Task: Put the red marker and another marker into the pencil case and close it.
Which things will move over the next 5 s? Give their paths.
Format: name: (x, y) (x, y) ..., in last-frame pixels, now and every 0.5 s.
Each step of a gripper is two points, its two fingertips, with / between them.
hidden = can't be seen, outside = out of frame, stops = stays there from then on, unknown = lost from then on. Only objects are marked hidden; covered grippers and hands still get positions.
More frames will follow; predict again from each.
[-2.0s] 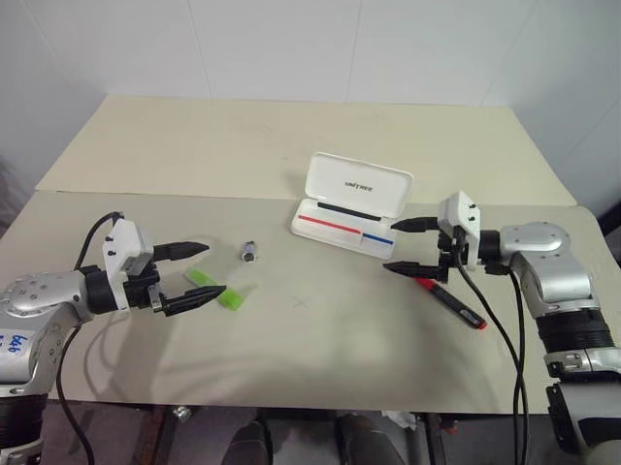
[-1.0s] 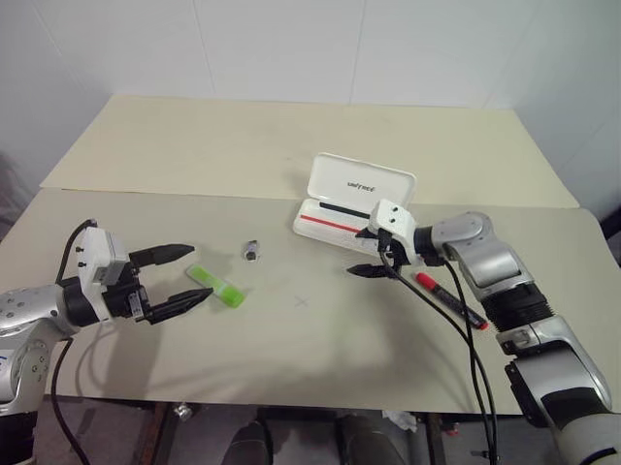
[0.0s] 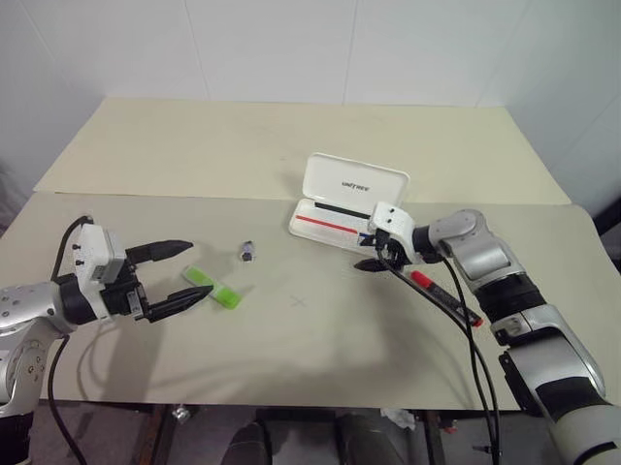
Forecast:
white pencil case: (351, 205) (347, 202) (327, 233) (321, 263) (320, 273) (317, 268) (317, 265) (318, 269) (321, 270) stops
left gripper: (193, 244)/(213, 287) (192, 239)/(213, 283) (201, 234)/(219, 277) (211, 237)/(227, 280) (212, 242)/(227, 284) (216, 238)/(232, 282) (220, 236)/(236, 279) (222, 237)/(239, 279) (230, 239)/(246, 281) (238, 242)/(252, 283) (258, 253)/(269, 294)
right gripper: (359, 243)/(353, 266) (355, 242)/(350, 251) (353, 283)/(349, 293) (348, 309)/(347, 318) (346, 316)/(346, 327) (343, 298)/(350, 348) (345, 292)/(353, 344) (354, 294)/(361, 347) (353, 296)/(364, 346) (352, 297)/(367, 345) (351, 296)/(368, 342)

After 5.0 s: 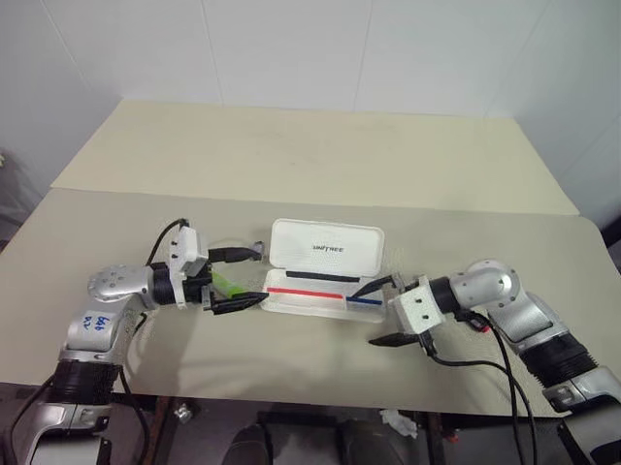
red and black marker: (454, 305) (461, 307) (461, 307) (461, 307) (449, 293) (397, 235) (343, 264) (327, 288) (322, 290) stops
left gripper: (258, 253)/(269, 294) (274, 252)/(282, 293) (256, 253)/(266, 297) (236, 262)/(244, 307) (230, 259)/(239, 305) (232, 254)/(242, 299) (231, 258)/(242, 304) (229, 256)/(242, 301) (230, 256)/(243, 302) (230, 261)/(244, 306) (227, 262)/(244, 306)
right gripper: (351, 296)/(368, 342) (384, 249)/(388, 299) (422, 256)/(419, 300) (436, 273)/(429, 310) (427, 276)/(422, 289) (373, 220)/(369, 235) (319, 251)/(319, 266) (303, 277)/(304, 291) (299, 279)/(300, 298) (303, 271)/(306, 310) (302, 264)/(305, 309)

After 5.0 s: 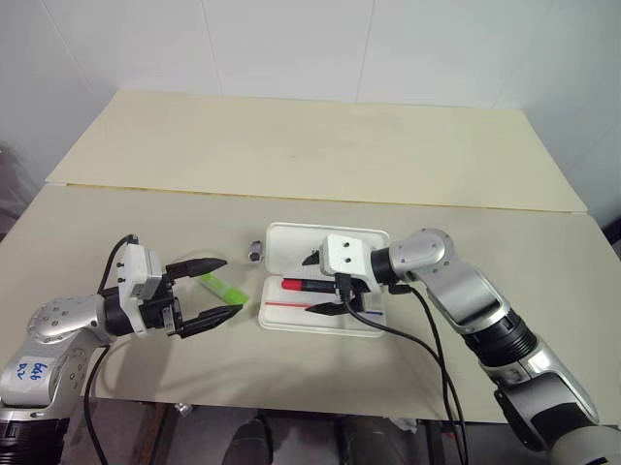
green highlighter: (220, 284) (220, 284) (224, 284) (226, 284) (229, 284) (230, 272) (221, 262) (269, 253) (301, 262) (314, 285) (323, 306)
left gripper: (227, 262)/(244, 306) (200, 269)/(217, 309) (191, 267)/(198, 306) (205, 264)/(206, 296) (220, 264)/(218, 290) (214, 263)/(213, 280) (201, 256)/(201, 274) (248, 245)/(248, 265) (280, 253)/(280, 273) (293, 275)/(293, 294) (303, 294)/(303, 314)
right gripper: (302, 264)/(305, 309) (336, 262)/(342, 310) (353, 258)/(356, 303) (369, 270)/(372, 318) (376, 273)/(377, 322) (389, 270)/(388, 316) (402, 264)/(400, 309) (418, 259)/(414, 305) (429, 271)/(423, 317) (433, 275)/(425, 322) (436, 279)/(426, 325)

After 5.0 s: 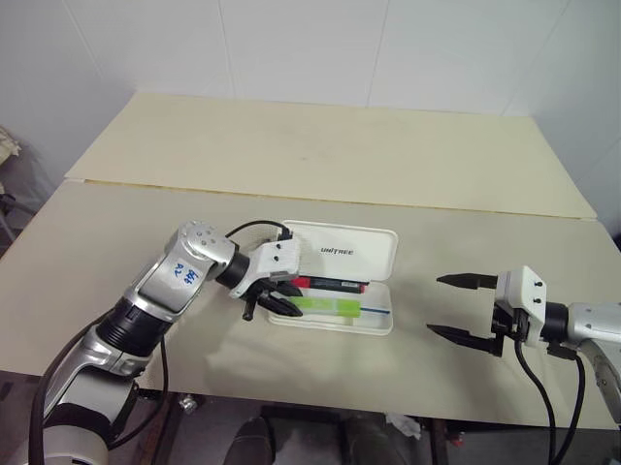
small purple and grey eraser: hidden hidden hidden hidden (267, 248) (267, 248) (267, 248) (267, 247) (277, 222) (290, 193) (318, 251)
left gripper: (303, 294)/(303, 314) (295, 296)/(295, 315) (297, 288)/(293, 330) (282, 251)/(288, 290) (230, 208)/(260, 238) (243, 217)/(280, 233) (248, 232)/(278, 249) (259, 240)/(274, 246) (273, 216)/(283, 224) (291, 187)/(296, 198) (321, 243)/(321, 260)
right gripper: (436, 279)/(426, 325) (434, 279)/(424, 325) (431, 279)/(421, 325) (426, 270)/(417, 315) (424, 264)/(418, 310) (425, 256)/(419, 300) (424, 261)/(418, 305) (419, 258)/(412, 302) (423, 256)/(415, 300) (429, 255)/(419, 297) (443, 258)/(431, 299)

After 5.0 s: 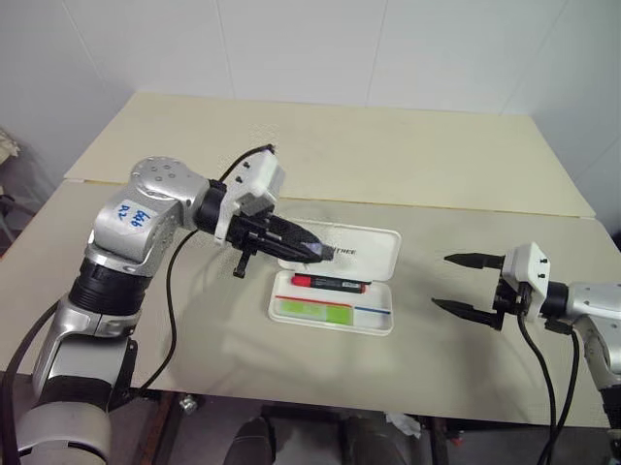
white pencil case: (337, 277) (337, 277) (337, 277) (337, 277) (337, 277) (337, 277) (337, 277) (337, 277) (337, 277) (336, 280) (335, 290)
small purple and grey eraser: (318, 251) (347, 281) (359, 301) (374, 311) (372, 316) stops
left gripper: (321, 243)/(321, 260) (348, 274)/(349, 290) (361, 295)/(361, 309) (376, 303)/(376, 318) (383, 297)/(378, 324) (357, 261)/(355, 294) (310, 211)/(315, 236) (259, 204)/(262, 211) (253, 215)/(253, 218) (280, 226)/(280, 229) (299, 246)/(298, 250)
right gripper: (443, 258)/(431, 299) (446, 264)/(432, 308) (449, 272)/(436, 318) (451, 273)/(436, 318) (452, 271)/(435, 315) (448, 266)/(431, 310) (441, 259)/(425, 303) (432, 257)/(418, 300) (431, 256)/(420, 300) (434, 256)/(424, 302) (435, 252)/(426, 299)

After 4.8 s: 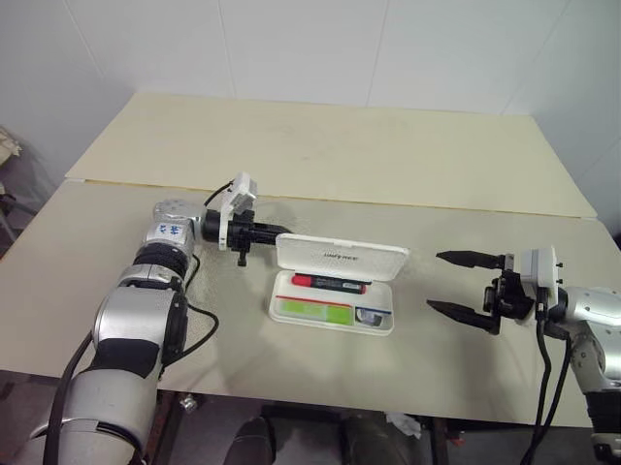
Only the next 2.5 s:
white pencil case: (336, 284) (334, 298) (333, 304) stops
left gripper: (293, 232)/(293, 236) (307, 266)/(306, 270) (306, 277)/(306, 288) (294, 269)/(296, 296) (281, 260)/(286, 304) (263, 260)/(270, 310)
right gripper: (436, 255)/(426, 301) (434, 249)/(425, 296) (432, 248)/(423, 295) (428, 244)/(420, 291) (424, 241)/(417, 286) (423, 242)/(417, 287)

